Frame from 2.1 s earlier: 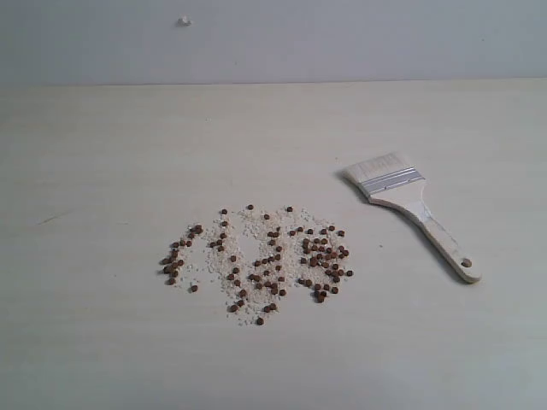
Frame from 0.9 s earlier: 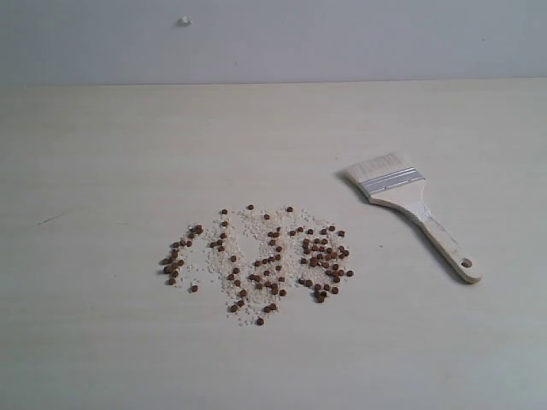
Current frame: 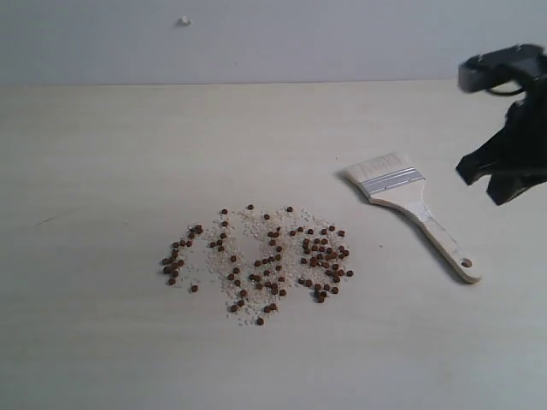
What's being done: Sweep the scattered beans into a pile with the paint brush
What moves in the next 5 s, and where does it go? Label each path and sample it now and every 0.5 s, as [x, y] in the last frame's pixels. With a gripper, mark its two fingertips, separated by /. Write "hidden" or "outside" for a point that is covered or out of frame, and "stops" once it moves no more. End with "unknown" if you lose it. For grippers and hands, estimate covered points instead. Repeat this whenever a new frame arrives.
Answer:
wooden paint brush: [409, 208] [409, 208] [409, 208] [409, 208] [409, 208] [409, 208] [409, 208] [409, 208] [418, 184] [427, 161] [385, 119]
robot's left gripper: outside outside outside outside outside outside outside outside outside outside outside/[132, 113]
robot's right gripper: [493, 198]/[493, 198] [421, 215]/[457, 195] [408, 236]/[441, 218] [403, 228]/[435, 211] [404, 220]/[435, 204] [404, 229]/[435, 213] [404, 229]/[435, 212] [406, 225]/[431, 213] [418, 200]/[439, 192] [423, 168]/[444, 160] [372, 87]/[392, 84]

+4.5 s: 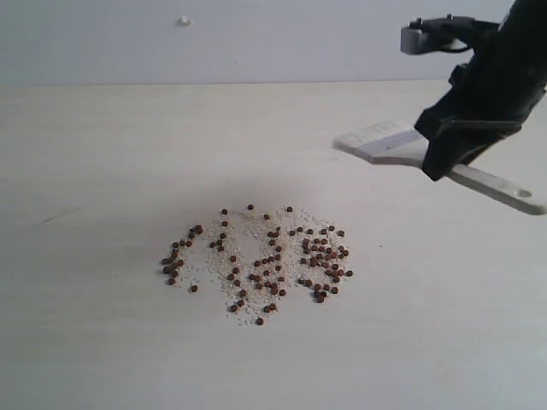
wooden paint brush: [427, 161] [385, 119] [355, 92] [349, 89] [347, 88] [328, 79] [300, 64] [280, 56] [260, 48] [261, 40] [276, 39]
robot's left gripper: outside outside/[132, 113] [295, 40]/[281, 110] [323, 39]/[304, 104] [327, 57]/[319, 83] [316, 66]/[312, 80] [278, 73]/[280, 86] [271, 69]/[277, 79] [258, 76]/[260, 84] [267, 53]/[269, 59] [281, 70]/[283, 75]
robot's right gripper: [423, 168]/[444, 160] [372, 87]/[392, 84] [350, 99]/[370, 99] [348, 98]/[368, 98] [347, 97]/[366, 98] [342, 87]/[365, 89] outside outside [300, 0]/outside outside outside

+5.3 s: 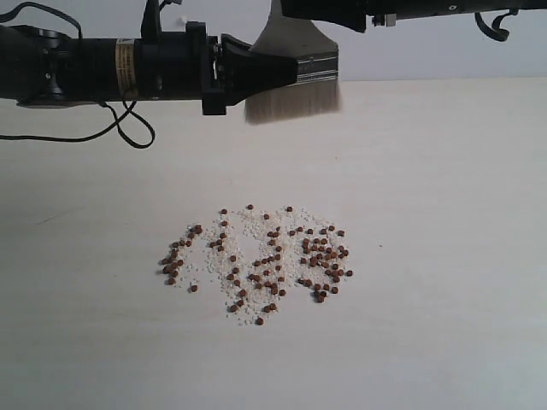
wooden paint brush: [291, 43] [308, 46] [307, 54] [309, 47] [311, 40] [371, 42] [428, 14] [432, 10] [426, 11] [458, 1] [531, 0]
robot's left gripper: [297, 66]/[300, 72] [312, 69]/[315, 75] [312, 79]/[315, 85] [312, 82]/[315, 87] [308, 47]/[319, 56] [264, 19]/[284, 31] [156, 18]/[156, 18] outside outside outside outside
robot's right gripper: [282, 1]/outside outside outside outside outside outside outside outside outside outside outside

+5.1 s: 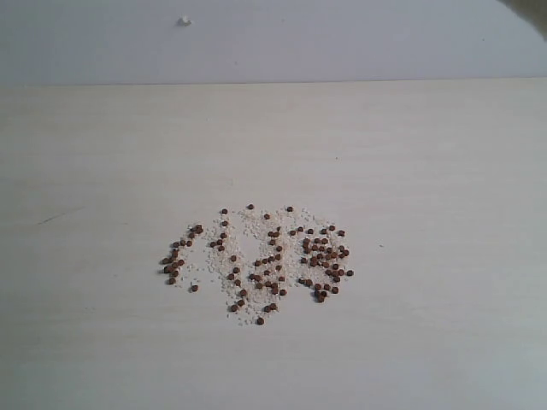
wooden paint brush: [545, 0] [538, 0] [538, 0] [538, 0] [528, 3] [516, 6] [520, 46] [524, 128] [427, 171] [367, 187] [361, 183]
robot's right gripper: outside outside outside outside outside outside outside [508, 58]/[523, 54] [406, 128]/[418, 125] [344, 146]/[354, 144] [348, 140]/[359, 136]

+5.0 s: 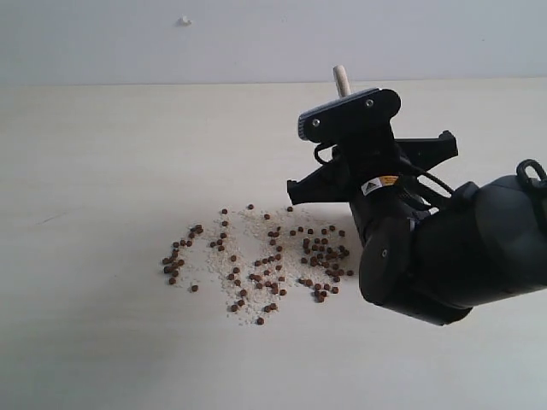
wooden paint brush: [361, 183] [320, 180] [331, 161] [349, 211] [299, 193] [291, 186] [283, 178] [294, 152] [327, 160] [288, 174] [274, 145]
brown beans and white grains: [263, 262] [258, 263] [255, 264] [252, 264] [242, 265] stops
robot's right gripper: [348, 140]/[359, 136] [307, 151]/[317, 149] [345, 111]/[357, 108] [338, 174]/[349, 173] [292, 141]/[303, 141] [340, 99]/[351, 96] [287, 132]/[296, 128] [268, 76]/[278, 71] [298, 133]/[307, 127] [254, 152]/[262, 146] [249, 112]/[258, 106]

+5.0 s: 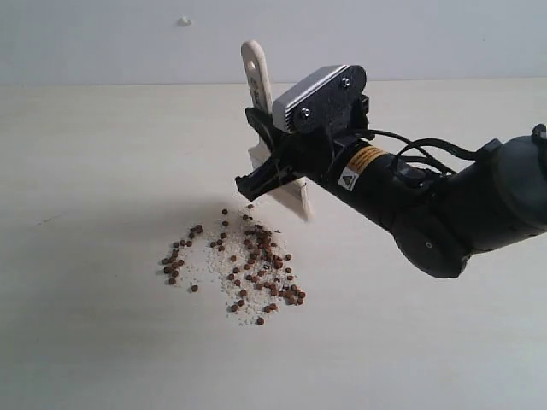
wooden paint brush: [274, 145] [227, 173] [220, 201] [193, 202] [167, 204] [146, 204] [147, 198] [148, 192] [156, 190] [191, 196] [227, 195]
brown beans and white grains: [241, 266] [241, 266] [240, 271] [240, 271] [240, 271] [240, 271] [240, 271] [240, 271] [241, 271] [245, 271] [256, 272]
robot's right gripper: [249, 112]/[258, 106] [189, 156]/[193, 147] [177, 195]/[179, 185] [216, 65]/[226, 62] [178, 130]/[190, 133] [161, 154]/[172, 157] [194, 162]/[205, 164] [227, 157]/[238, 158] [162, 123]/[174, 125] [200, 149]/[210, 151] [244, 149]/[254, 151]

